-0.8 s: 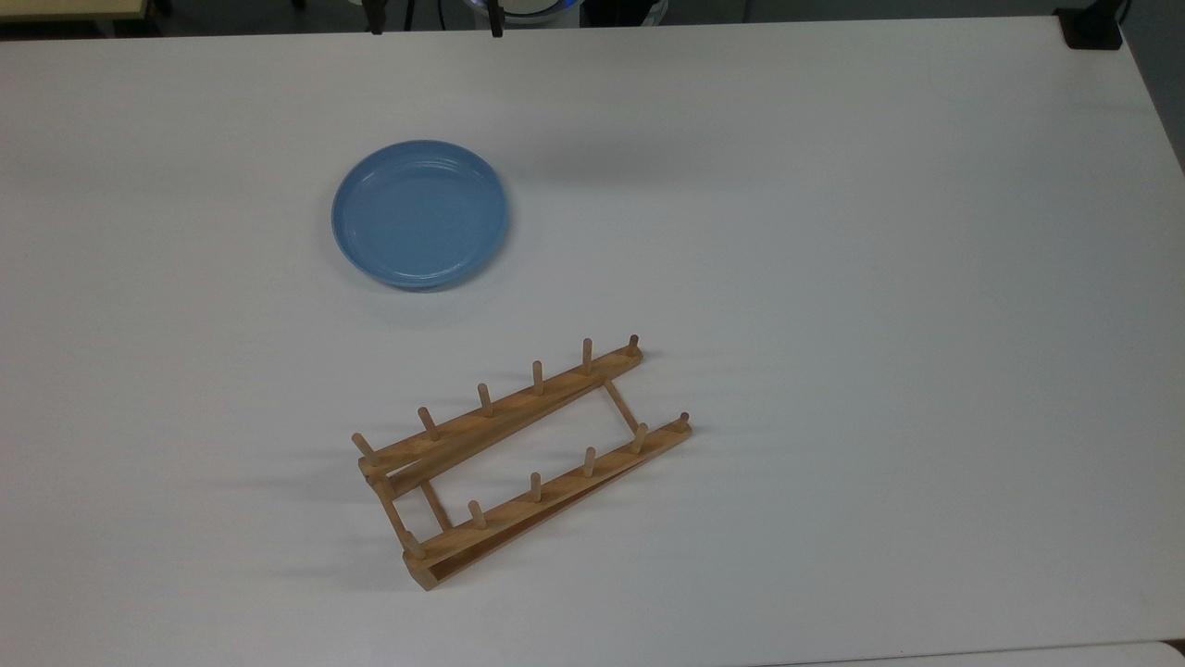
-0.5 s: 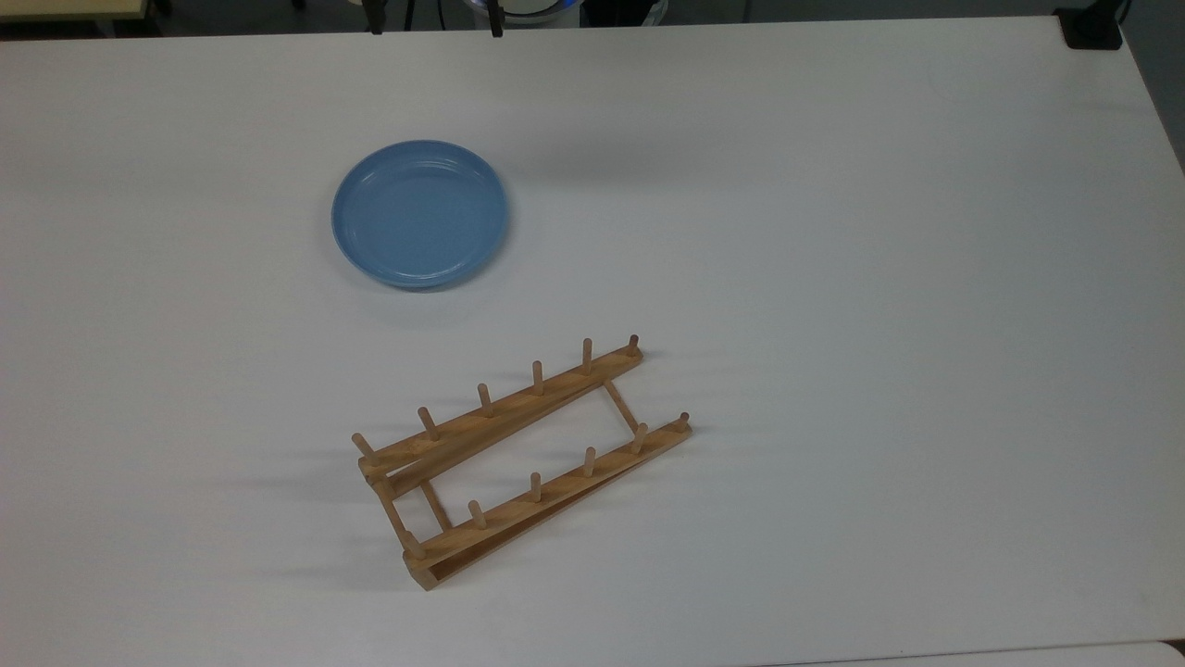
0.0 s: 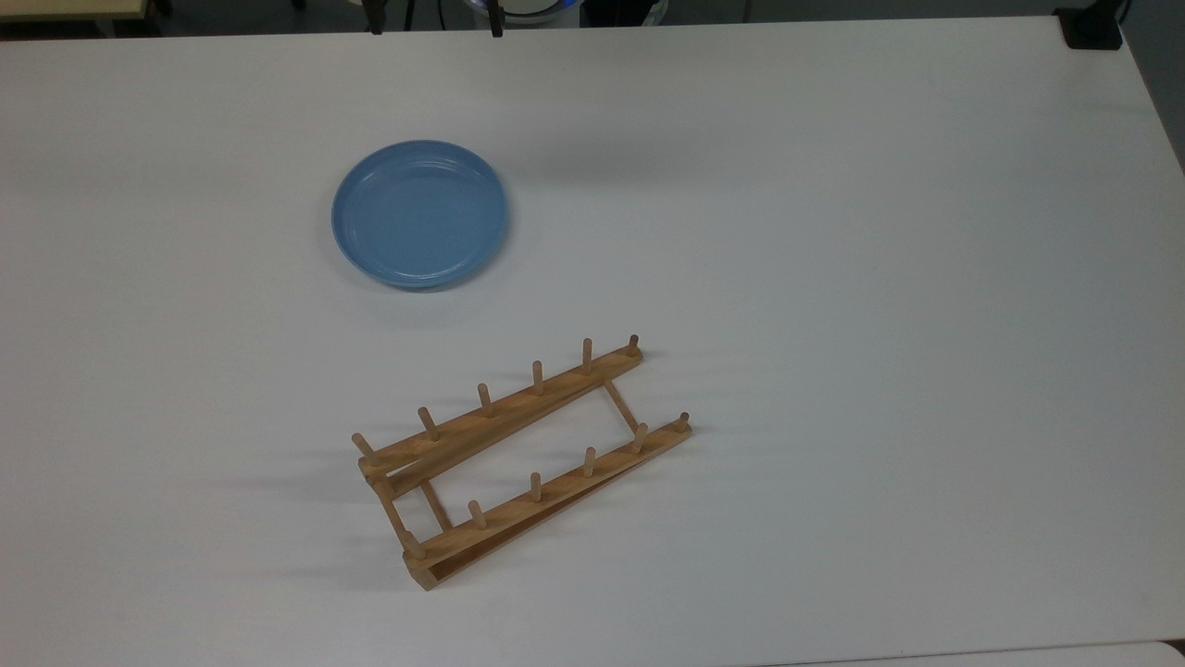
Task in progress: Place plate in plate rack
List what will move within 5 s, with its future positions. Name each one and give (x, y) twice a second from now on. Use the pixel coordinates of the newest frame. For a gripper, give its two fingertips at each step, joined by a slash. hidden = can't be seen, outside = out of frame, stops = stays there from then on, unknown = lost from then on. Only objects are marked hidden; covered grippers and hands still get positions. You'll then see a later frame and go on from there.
blue plate: (420, 215) (420, 215) (420, 215) (420, 215) (420, 215) (424, 217) (435, 232) (407, 243) (391, 219) (430, 249) (527, 332)
gripper: (385, 31)/(492, 35) (383, 29)/(489, 20) (312, 65)/(407, 57) (287, 138)/(370, 137) (291, 186)/(363, 194) (338, 206)/(358, 211) (360, 216)/(367, 218) (323, 233)/(327, 234) (262, 170)/(268, 171) (319, 151)/(326, 154) (434, 229)/(439, 233)

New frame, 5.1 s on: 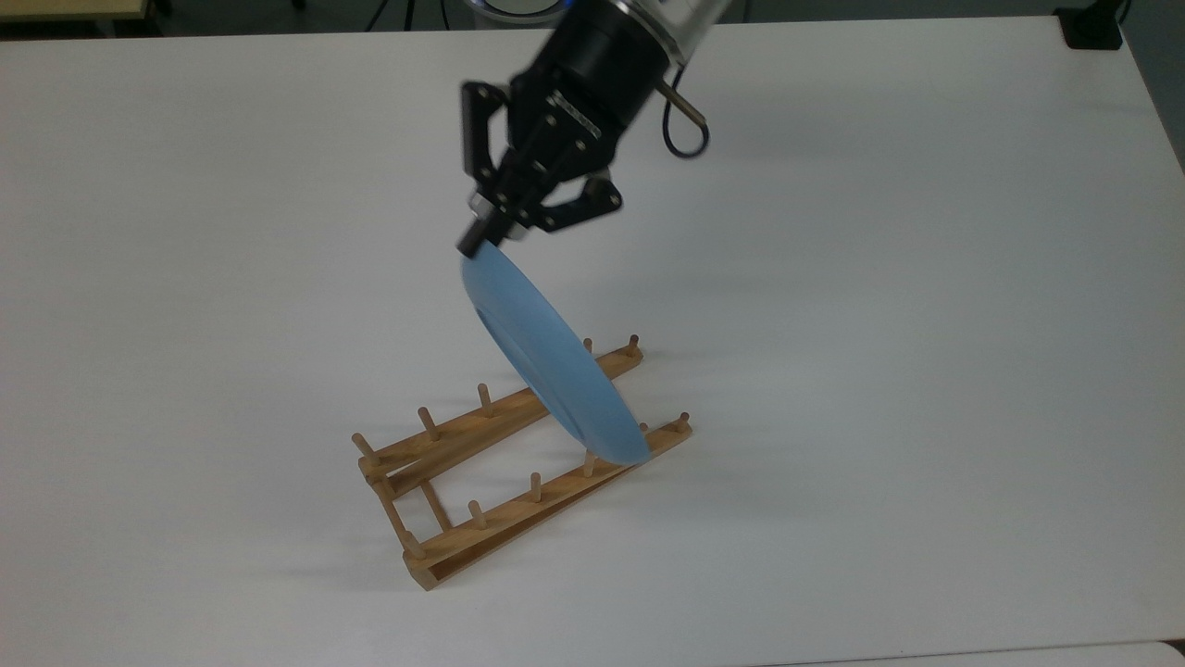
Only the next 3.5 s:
blue plate: (554, 354) (568, 393) (548, 399) (538, 406) (531, 417) stops
gripper: (461, 249)/(466, 253) (491, 303)/(495, 307) (481, 312)/(485, 315) (477, 325)/(483, 330) (454, 301)/(510, 346) (443, 234)/(535, 306) (420, 119)/(507, 171) (421, 33)/(484, 78)

